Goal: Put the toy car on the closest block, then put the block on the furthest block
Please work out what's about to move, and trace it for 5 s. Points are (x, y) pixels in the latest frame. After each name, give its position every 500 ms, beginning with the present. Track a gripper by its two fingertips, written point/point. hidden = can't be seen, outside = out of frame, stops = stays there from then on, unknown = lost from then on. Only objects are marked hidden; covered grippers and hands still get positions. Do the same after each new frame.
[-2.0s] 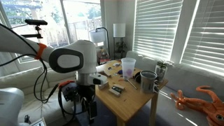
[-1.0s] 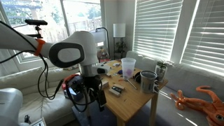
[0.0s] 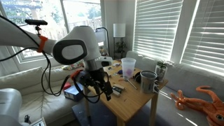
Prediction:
gripper: (109, 99)/(99, 94) (117, 93)/(105, 88) (120, 90)/(109, 85) (122, 91)/(110, 86) (122, 91)/(111, 87) (122, 92)/(113, 88) (122, 92)/(113, 88) (123, 89)/(114, 85) (121, 90)/(112, 86) (120, 92)/(110, 88) (120, 93)/(111, 89)

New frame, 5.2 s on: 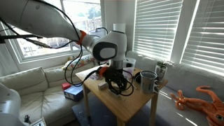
dark toy car: (114, 90) (114, 90) (114, 90) (114, 90) (114, 90) (114, 90) (114, 90) (113, 90) (114, 90) (117, 87) (119, 83)
wooden block: (114, 93) (114, 93) (114, 93) (114, 93) (114, 93) (113, 93) (113, 93) (113, 92) (113, 92) (117, 89) (119, 85)
gripper: (120, 93)/(111, 89) (120, 93)/(110, 89) (121, 94)/(109, 88) (120, 94)/(109, 89) (119, 95)/(110, 90) (119, 94)/(110, 90) (120, 94)/(109, 89) (119, 94)/(109, 90) (119, 94)/(109, 90) (122, 91)/(112, 86) (125, 85)/(115, 82)

